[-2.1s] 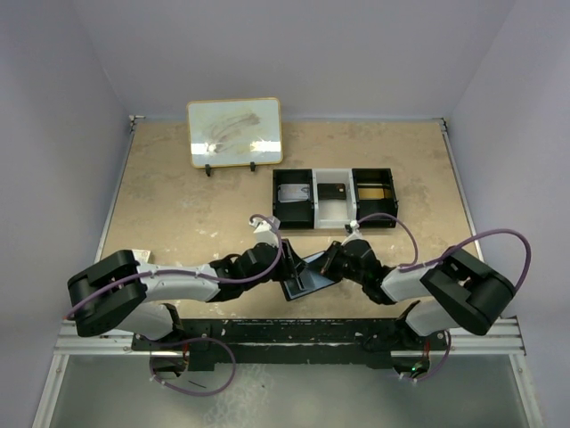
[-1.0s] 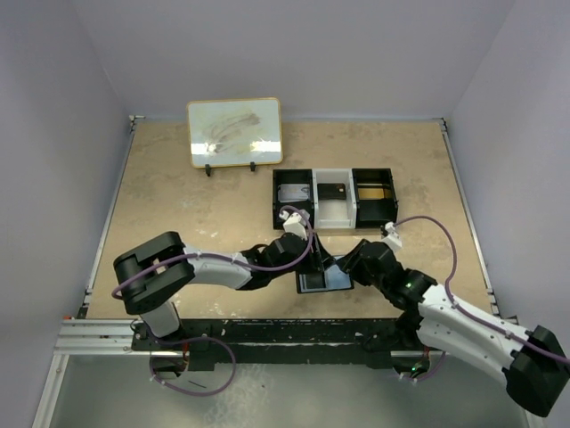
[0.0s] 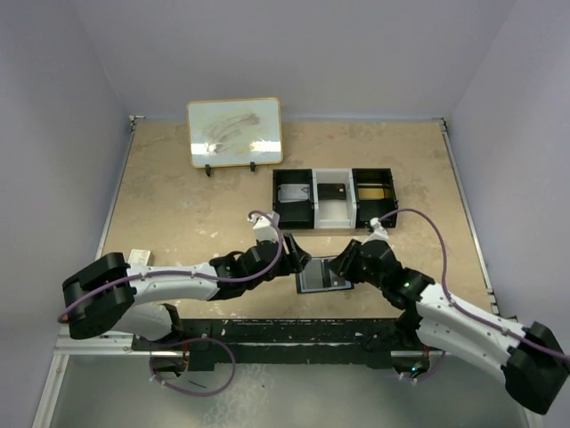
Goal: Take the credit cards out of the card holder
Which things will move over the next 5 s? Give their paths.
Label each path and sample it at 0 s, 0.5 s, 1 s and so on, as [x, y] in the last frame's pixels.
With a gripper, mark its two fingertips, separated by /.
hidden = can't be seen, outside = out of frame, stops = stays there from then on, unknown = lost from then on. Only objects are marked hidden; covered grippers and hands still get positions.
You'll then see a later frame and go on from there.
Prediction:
black card holder with clear sleeves: [324, 275] [324, 275] [322, 277] [319, 279] [317, 281] [317, 281] [316, 282] [315, 282] [314, 280] stops
black credit card: [337, 274] [337, 274] [335, 276] [331, 278] [330, 280] [329, 281] [329, 282] [328, 283] [326, 281] [327, 275] [327, 275]
robot's left gripper: [294, 258]/[310, 256] [282, 267]/[298, 265] [289, 268]/[304, 268] [287, 269]/[300, 270] [292, 277]/[299, 278] [292, 278]/[297, 279] [291, 276]/[295, 277] [293, 276]/[295, 276] [290, 274]/[291, 274] [284, 276]/[286, 276] [295, 266]/[302, 267]
robot's right gripper: [328, 264]/[333, 266] [321, 271]/[324, 272] [321, 274]/[321, 274] [316, 276]/[316, 276] [314, 279]/[314, 279] [313, 281]/[313, 281] [319, 274]/[319, 274] [310, 280]/[313, 281] [312, 277]/[312, 277] [317, 277]/[317, 277] [320, 276]/[320, 276]

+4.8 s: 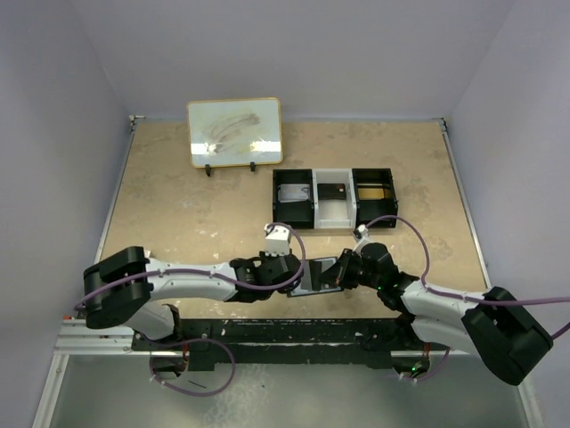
black and white three-compartment tray: [335, 199] [335, 199] [335, 199] [335, 199] [335, 199] [335, 199] [335, 199] [333, 199] [325, 199] [302, 201] [302, 201]
black credit card: [312, 276] [313, 276] [314, 276] [315, 276] [317, 270] [327, 241] [337, 211] [327, 198] [311, 194] [291, 193] [295, 192]
robot's left gripper: [285, 270]/[290, 271] [302, 274]/[306, 274] [302, 275]/[305, 276] [302, 275]/[304, 276] [299, 275]/[301, 275] [288, 274]/[289, 274] [282, 261]/[289, 261] [230, 255]/[252, 252] [220, 257]/[245, 255] [214, 257]/[239, 254] [213, 257]/[238, 253]
robot's right gripper: [320, 276]/[320, 276] [320, 276]/[320, 276] [317, 273]/[320, 275] [312, 274]/[315, 275] [315, 272]/[315, 272] [336, 246]/[336, 246] [342, 206]/[342, 206] [324, 198]/[324, 198] [312, 197]/[312, 197] [292, 193]/[292, 193] [304, 189]/[304, 189]

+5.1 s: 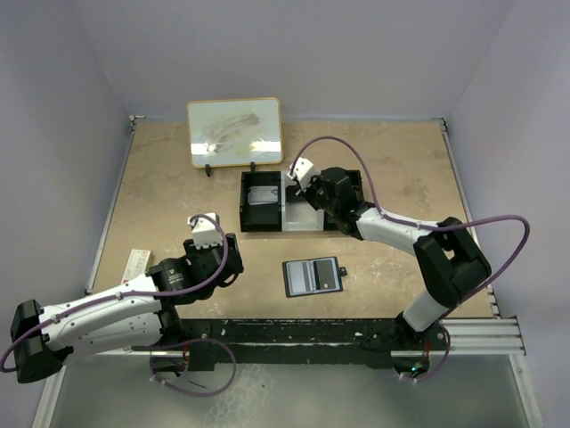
robot's left gripper: [213, 257]/[238, 253] [214, 255]/[239, 251] [213, 254]/[238, 250] [210, 253]/[235, 250] [210, 253]/[236, 250] [211, 253]/[237, 250] [212, 254]/[237, 250] [212, 254]/[238, 250] [214, 255]/[240, 252] [236, 254]/[260, 250] [271, 256]/[292, 253]
robot's right gripper: [305, 187]/[305, 187] [302, 189]/[302, 189] [303, 187]/[303, 187] [305, 190]/[305, 186] [304, 195]/[306, 185] [304, 192]/[306, 182] [304, 194]/[307, 183] [302, 198]/[306, 182] [299, 195]/[305, 178] [317, 206]/[333, 202] [321, 258]/[331, 257]

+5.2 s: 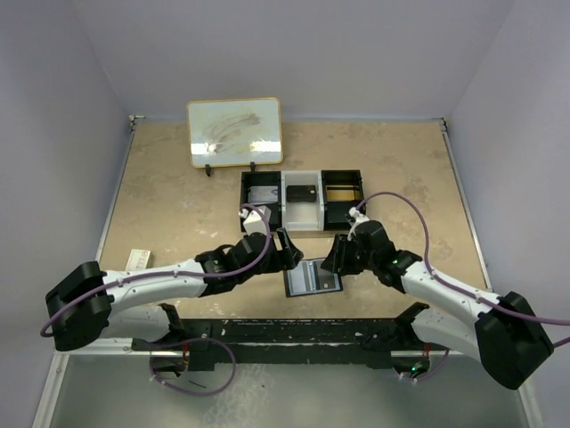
robot's left gripper: [280, 256]/[301, 254] [291, 259]/[311, 257] [303, 263]/[318, 260] [305, 271]/[317, 267] [306, 272]/[315, 268] [309, 274]/[314, 271] [312, 275]/[315, 273] [311, 275]/[312, 275] [307, 277]/[309, 275] [312, 276]/[314, 274] [312, 276]/[314, 274]

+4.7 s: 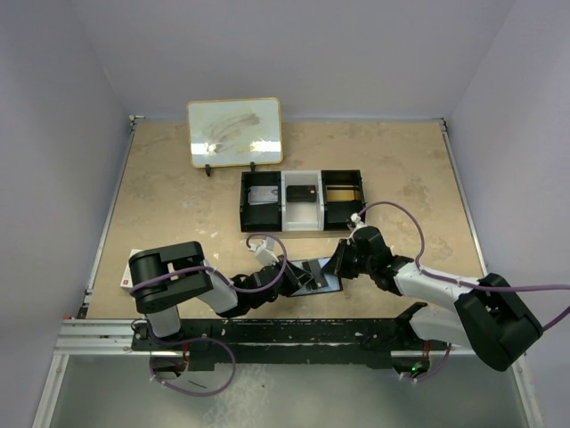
black credit card: [314, 275] [314, 275] [309, 275] [307, 275] [304, 276] [303, 274] [298, 270] [293, 269] [297, 265] [299, 264] [302, 261]
robot's left gripper: [312, 276]/[314, 274] [312, 276]/[313, 275] [307, 274]/[308, 274] [305, 276]/[305, 276] [304, 277]/[307, 276] [306, 276]/[307, 276] [297, 271]/[298, 271] [290, 271]/[291, 271] [295, 265]/[296, 264] [294, 264]/[295, 264] [280, 266]/[290, 263]
robot's right gripper: [322, 270]/[322, 270] [322, 270]/[322, 270] [327, 272]/[329, 272] [316, 269]/[317, 269] [312, 276]/[313, 277] [317, 275]/[320, 275] [312, 263]/[321, 264] [301, 265]/[308, 266] [298, 263]/[301, 264] [300, 263]/[300, 263] [304, 263]/[304, 263]

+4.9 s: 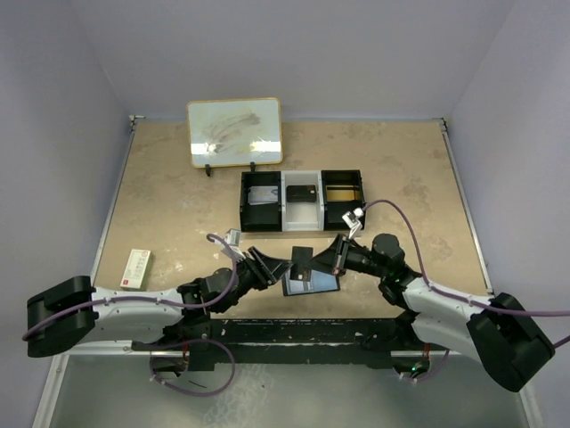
black credit card: [301, 264] [305, 253] [308, 224] [311, 195] [306, 186] [299, 191] [298, 195] hidden hidden hidden hidden
robot's left gripper: [284, 264]/[292, 262] [254, 261]/[272, 256] [223, 241]/[247, 235] [176, 229]/[201, 217] [174, 223]/[199, 212] stops
robot's right gripper: [303, 263]/[303, 263] [308, 253]/[308, 253] [318, 213]/[318, 213] [319, 194]/[319, 194] [313, 181]/[313, 181] [301, 184]/[301, 184] [303, 187]/[303, 187] [302, 188]/[302, 188] [302, 188]/[302, 186] [301, 191]/[302, 186] [300, 194]/[302, 188]

